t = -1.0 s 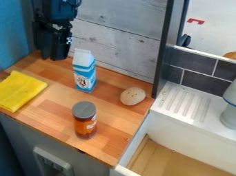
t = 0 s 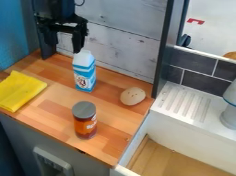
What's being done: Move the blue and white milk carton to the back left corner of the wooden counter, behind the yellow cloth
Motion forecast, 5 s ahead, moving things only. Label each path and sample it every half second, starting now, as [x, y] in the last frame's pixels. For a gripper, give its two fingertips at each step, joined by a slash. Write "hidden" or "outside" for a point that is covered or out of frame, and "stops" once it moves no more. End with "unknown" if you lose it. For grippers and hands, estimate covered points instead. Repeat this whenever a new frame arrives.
blue and white milk carton: [84, 71] [84, 71] [84, 71] [84, 71] [84, 71] [83, 70] [78, 66] [54, 46] [45, 48] [43, 50] [41, 54]
black robot gripper: [52, 45]/[77, 53] [60, 47]/[83, 51] [68, 50]/[91, 54] [69, 52]/[92, 57] [70, 56]/[93, 61] [70, 59]/[90, 64] [62, 52]/[82, 58] [39, 34]/[55, 38] [34, 36]/[47, 41] [30, 39]/[45, 44] [25, 42]/[42, 48]

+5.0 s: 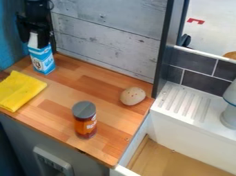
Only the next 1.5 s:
black robot gripper: [25, 42]/[42, 48] [17, 35]/[35, 41] [23, 24]/[38, 28] [53, 33]/[66, 43]

